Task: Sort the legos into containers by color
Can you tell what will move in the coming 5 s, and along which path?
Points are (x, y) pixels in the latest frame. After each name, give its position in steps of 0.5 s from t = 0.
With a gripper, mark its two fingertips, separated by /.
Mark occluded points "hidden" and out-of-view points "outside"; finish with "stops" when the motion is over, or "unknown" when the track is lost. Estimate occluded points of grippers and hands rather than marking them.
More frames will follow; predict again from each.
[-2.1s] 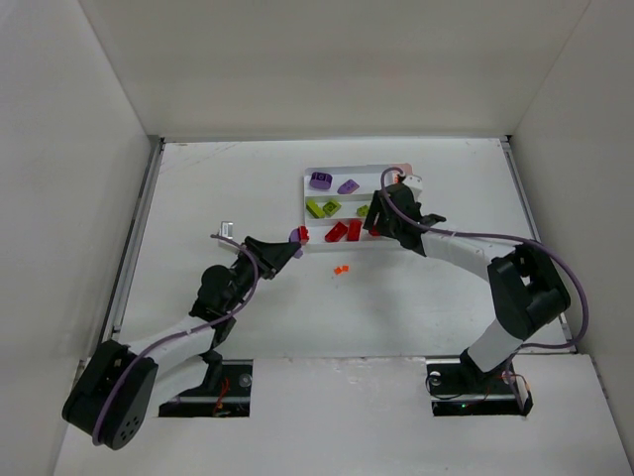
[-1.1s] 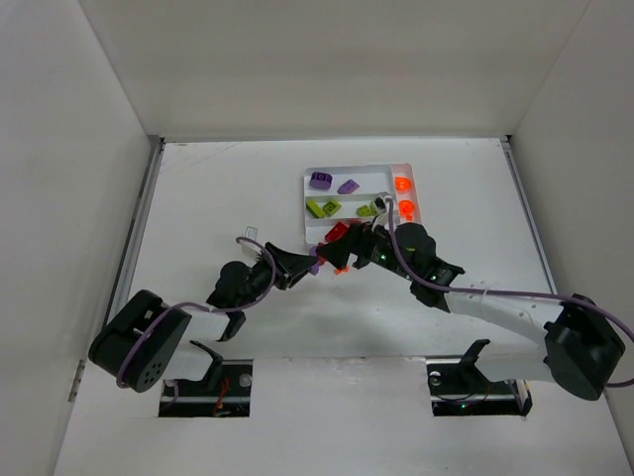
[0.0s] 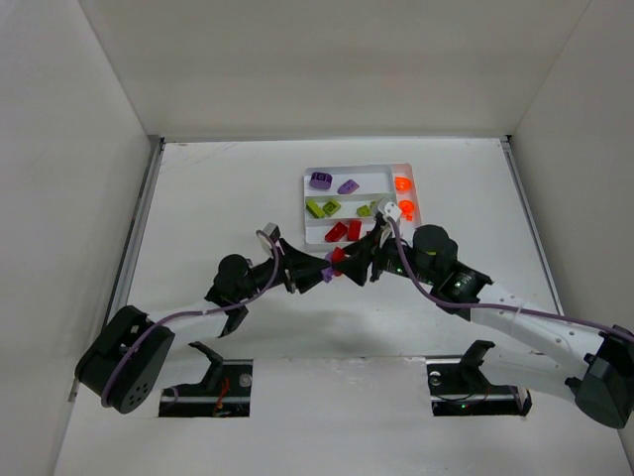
purple curved lego brick: (328, 267) (318, 261) (301, 249) (290, 245) (301, 240) (338, 201) (366, 181) (371, 169) (376, 185) stops
red studded lego brick: (338, 261) (334, 252) (328, 236) (320, 223) (317, 230) stops
robot's left gripper: (331, 271)/(329, 263) (322, 265)/(320, 257) (302, 254)/(301, 248) (289, 247)/(289, 243) (295, 246)/(297, 242) (338, 196)/(346, 194) (361, 185)/(370, 186) (368, 170)/(378, 175) (357, 178)/(373, 184) (315, 239)/(323, 240) (268, 257)/(277, 255)
robot's right gripper: (332, 264)/(340, 251) (339, 257)/(345, 249) (341, 226)/(350, 224) (323, 213)/(332, 216) (326, 213)/(341, 219) (407, 203)/(409, 204) (409, 221)/(413, 223) (407, 221)/(412, 224) (402, 223)/(403, 223) (346, 247)/(354, 247) (326, 262)/(337, 258)

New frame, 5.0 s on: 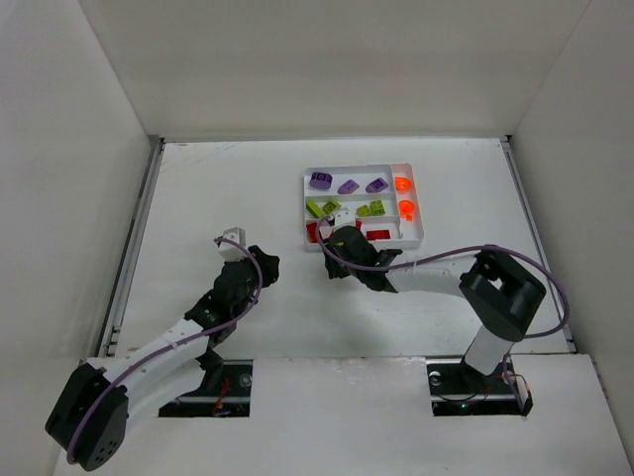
robot's left gripper: (266, 258)/(276, 256) (269, 254)/(279, 252) (268, 256)/(278, 253) (292, 269)/(305, 269) (323, 273)/(336, 276) (341, 269)/(353, 273) (341, 266)/(352, 269) (345, 266)/(350, 268) (354, 259)/(360, 260) (387, 216)/(393, 217) (408, 214)/(414, 215)
robot's right gripper: (326, 264)/(337, 260) (331, 269)/(340, 265) (333, 268)/(337, 266) (383, 211)/(387, 211) (403, 213)/(414, 216) (403, 214)/(413, 218) (402, 229)/(411, 232) (401, 227)/(410, 230) (428, 222)/(441, 231) (447, 224)/(458, 236) (448, 223)/(458, 235)

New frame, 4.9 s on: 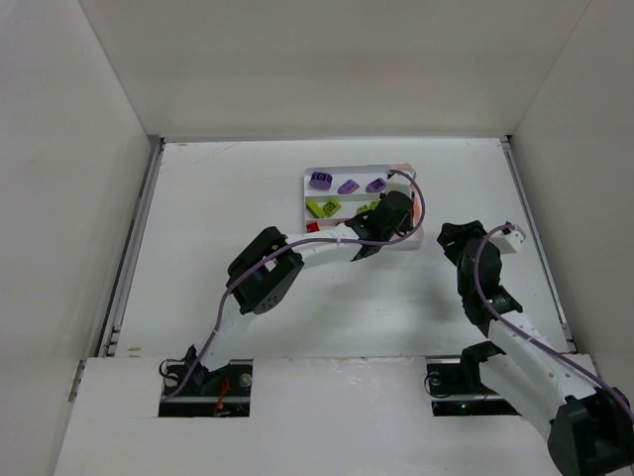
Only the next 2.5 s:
robot's left gripper: (407, 212)/(412, 213) (401, 214)/(422, 219) (343, 192)/(380, 194) (233, 250)/(268, 238) (207, 292)/(239, 271) (201, 291)/(232, 267)
robot's right gripper: (446, 224)/(457, 236) (451, 225)/(461, 237) (454, 227)/(459, 233) (459, 229)/(461, 233) (456, 234)/(468, 247) (453, 241)/(469, 257)

